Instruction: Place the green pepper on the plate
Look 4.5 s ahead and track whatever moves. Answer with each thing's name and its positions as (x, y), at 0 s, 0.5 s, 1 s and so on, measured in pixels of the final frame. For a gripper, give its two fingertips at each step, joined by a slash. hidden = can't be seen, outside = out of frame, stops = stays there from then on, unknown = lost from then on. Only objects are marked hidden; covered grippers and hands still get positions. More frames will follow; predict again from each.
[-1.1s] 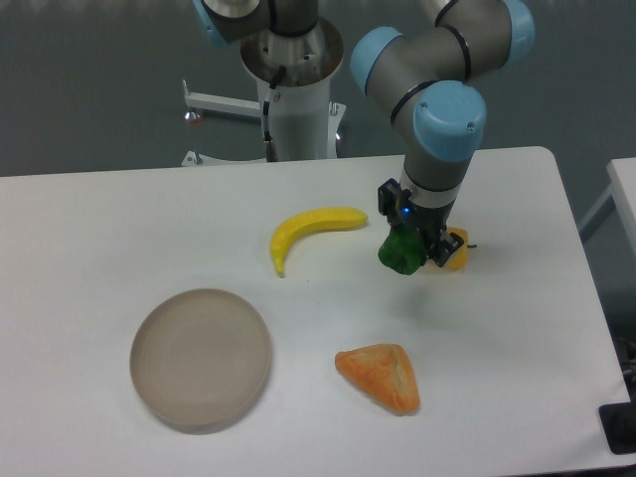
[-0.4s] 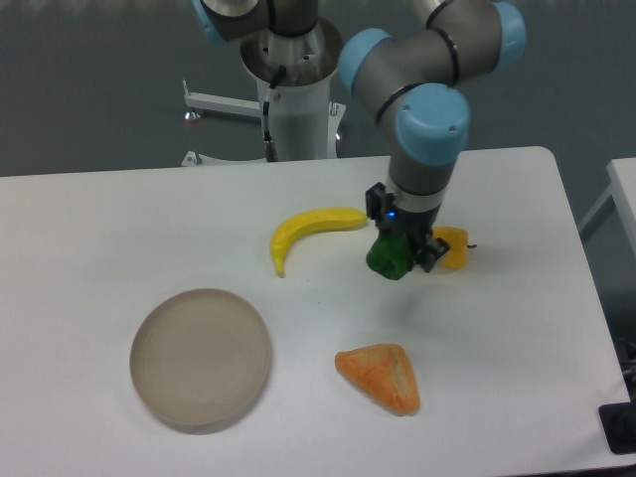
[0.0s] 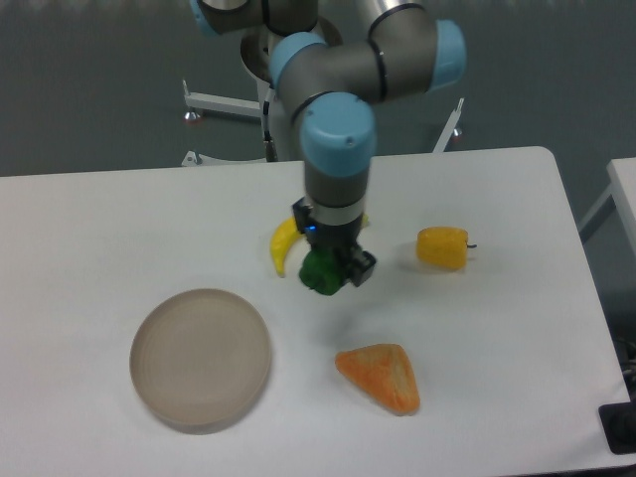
green bell pepper: (323, 271) (235, 323) (206, 339) (194, 346) stops
gripper: (341, 273)/(331, 263) (243, 332)/(231, 322) (205, 350)/(181, 327) (214, 350)/(176, 314) (347, 288)/(300, 260) (407, 258)/(370, 222) (428, 247)/(394, 208) (438, 258)/(404, 219) (441, 271)/(405, 231) (438, 273)/(403, 233)

